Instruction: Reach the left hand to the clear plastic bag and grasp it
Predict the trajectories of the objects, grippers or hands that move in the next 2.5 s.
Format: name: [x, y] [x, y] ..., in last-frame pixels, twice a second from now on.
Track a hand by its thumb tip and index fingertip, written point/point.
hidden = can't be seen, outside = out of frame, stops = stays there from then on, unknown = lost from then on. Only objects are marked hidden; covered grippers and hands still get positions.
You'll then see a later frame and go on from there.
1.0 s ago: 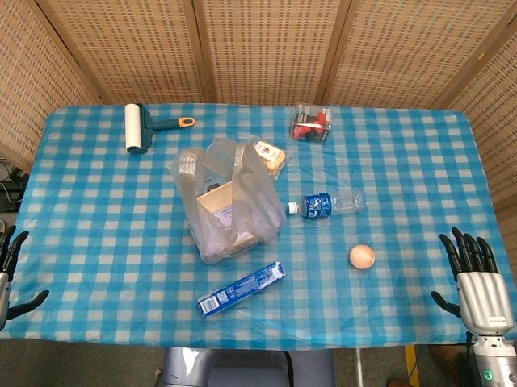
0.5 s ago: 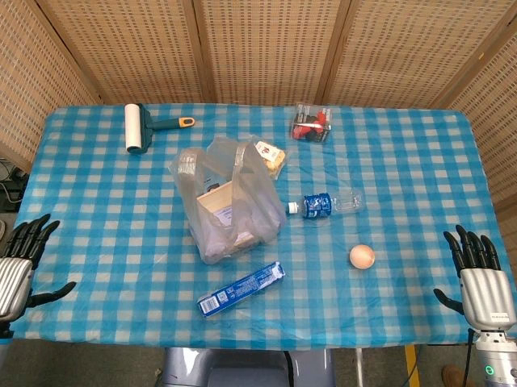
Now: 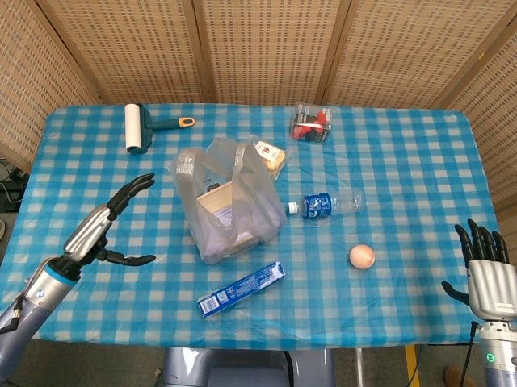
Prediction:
clear plastic bag: [230, 202] [231, 203] [238, 206] stops
left hand: [155, 257]/[153, 181] [196, 239]/[205, 156] [233, 236]/[252, 160] [269, 226]/[285, 174] [283, 205]/[289, 193] [271, 177]/[261, 187]

